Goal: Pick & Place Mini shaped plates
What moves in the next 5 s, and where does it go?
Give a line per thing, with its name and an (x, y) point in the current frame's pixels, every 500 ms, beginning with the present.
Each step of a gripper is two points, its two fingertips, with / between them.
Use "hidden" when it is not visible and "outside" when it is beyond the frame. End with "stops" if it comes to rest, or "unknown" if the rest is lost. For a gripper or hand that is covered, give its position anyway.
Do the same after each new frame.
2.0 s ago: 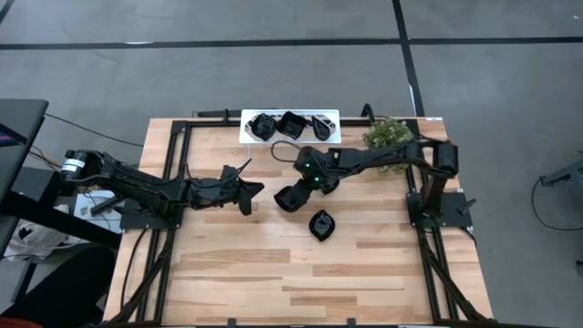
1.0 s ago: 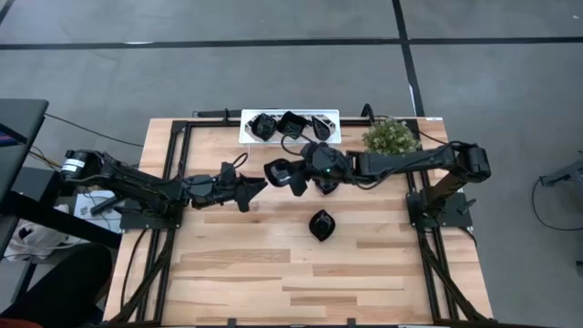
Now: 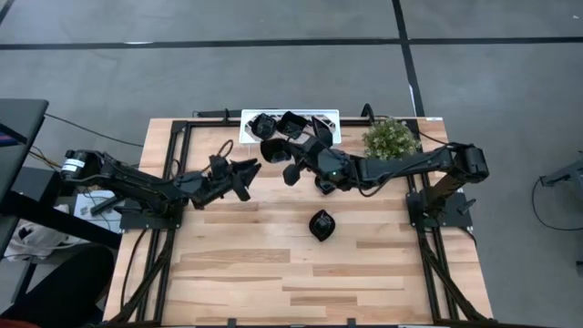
black leaf-shaped mini plate: (275, 150) (275, 145) (271, 147) (267, 148) (265, 143) (261, 146) (260, 149) stops
robot's left gripper: (258, 162)/(261, 167) (252, 151)/(256, 156) (252, 151)/(257, 157) (250, 150)/(257, 156) (247, 149)/(255, 155) (248, 148)/(255, 154) (250, 148)/(257, 154) (253, 150)/(256, 153) stops
robot's right gripper: (286, 143)/(286, 143) (286, 139)/(286, 139) (288, 145)/(288, 145) (278, 144)/(278, 144) (278, 137)/(278, 137) (273, 139)/(273, 139) (271, 142)/(271, 142) stops

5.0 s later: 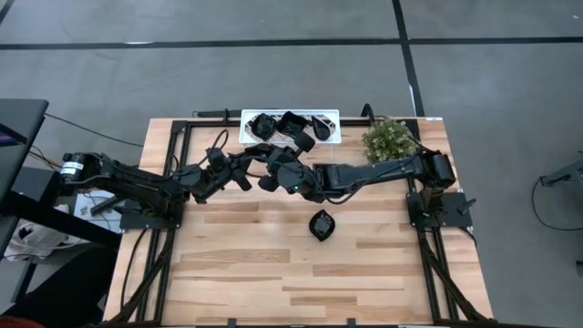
black leaf-shaped mini plate: (260, 151) (260, 152) (259, 150) (262, 151) (269, 153) (275, 154) (268, 147) (264, 136) (262, 127) stops
robot's left gripper: (255, 152)/(255, 152) (255, 151)/(255, 151) (254, 149)/(254, 149) (255, 150)/(255, 150) (262, 150)/(262, 150) (268, 150)/(268, 150) (260, 141)/(260, 141) (250, 123)/(250, 123) (253, 118)/(253, 118) stops
robot's right gripper: (270, 144)/(271, 143) (266, 149)/(269, 146) (267, 148)/(271, 142) (282, 149)/(288, 138) (317, 161)/(321, 154) (329, 168)/(334, 162) (335, 173)/(339, 167) stops

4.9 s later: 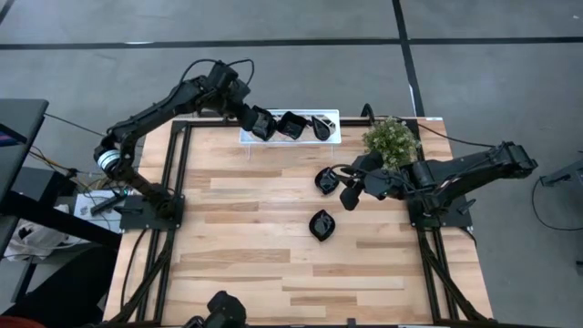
robot's left gripper: (252, 117)/(253, 117) (254, 118)/(254, 118) (255, 119)/(255, 119) (254, 119)/(254, 119) (254, 120)/(254, 120) (254, 119)/(254, 119) (253, 116)/(255, 118) (249, 116)/(252, 119) (263, 141)/(264, 144) (275, 171)/(275, 175) (274, 176)/(274, 180)
robot's right gripper: (336, 176)/(340, 171) (336, 177)/(340, 172) (336, 177)/(340, 172) (336, 177)/(340, 172) (336, 177)/(340, 172) (335, 177)/(339, 172) (335, 177)/(339, 172) (335, 177)/(339, 172) (335, 177)/(339, 171) (333, 184)/(336, 179) (331, 193)/(337, 190)

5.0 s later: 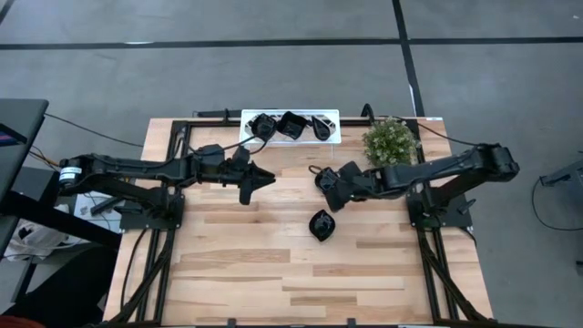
black leaf-shaped mini plate: (327, 180) (327, 180) (327, 180) (327, 180) (327, 180) (327, 181) (326, 181) (324, 185) (316, 190) (305, 189) (297, 182)
robot's left gripper: (274, 176)/(274, 180) (274, 176)/(274, 180) (273, 190)/(273, 195) (255, 187)/(254, 193) (249, 187)/(248, 192) (249, 187)/(248, 192) (249, 187)/(248, 192) (249, 187)/(248, 192) (249, 189)/(248, 193) (253, 192)/(252, 196) (259, 185)/(260, 194)
robot's right gripper: (331, 193)/(337, 190) (333, 194)/(345, 193) (326, 191)/(338, 192) (328, 180)/(339, 182) (327, 181)/(338, 184) (329, 180)/(339, 182) (330, 181)/(334, 182) (330, 187)/(330, 187) (326, 189)/(326, 189) (309, 185)/(309, 185) (307, 174)/(307, 174)

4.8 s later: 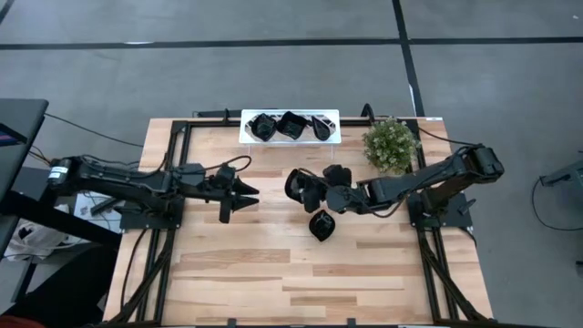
black leaf-shaped mini plate: (299, 186) (294, 177) (289, 169) (272, 165) (269, 158) (267, 157) (265, 156) stops
robot's left gripper: (258, 193)/(258, 200) (257, 171)/(260, 180) (256, 165)/(259, 174) (253, 155)/(259, 164) (251, 150)/(257, 158) (252, 151)/(257, 158) (254, 154)/(254, 154) (255, 155)/(255, 155) (255, 153)/(255, 153) (255, 155)/(255, 155) (253, 148)/(253, 148)
robot's right gripper: (306, 181)/(306, 181) (310, 165)/(310, 165) (296, 160)/(296, 160) (277, 156)/(277, 156) (275, 151)/(275, 151) (272, 153)/(272, 153) (271, 151)/(271, 151) (268, 154)/(270, 152) (267, 155)/(273, 148) (275, 150)/(284, 141) (274, 161)/(282, 151)

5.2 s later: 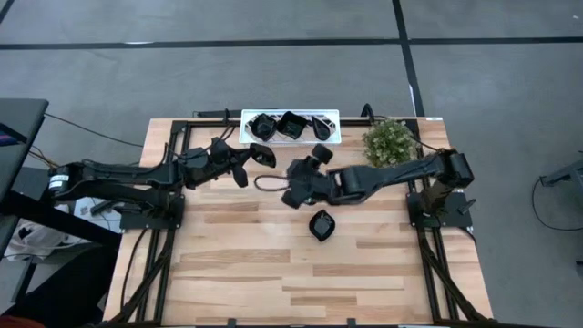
black leaf-shaped mini plate: (262, 155) (262, 150) (259, 142) (263, 131) (262, 124) stops
robot's left gripper: (254, 150)/(254, 150) (254, 145)/(254, 145) (249, 136)/(249, 136) (253, 127)/(253, 127) (250, 118)/(250, 118) stops
robot's right gripper: (285, 168)/(291, 160) (303, 167)/(303, 166) (311, 169)/(311, 169) (320, 173)/(320, 173) (326, 175)/(326, 175) (331, 171)/(331, 171) (347, 165)/(347, 165) (348, 168)/(348, 168) (361, 159)/(361, 159) stops

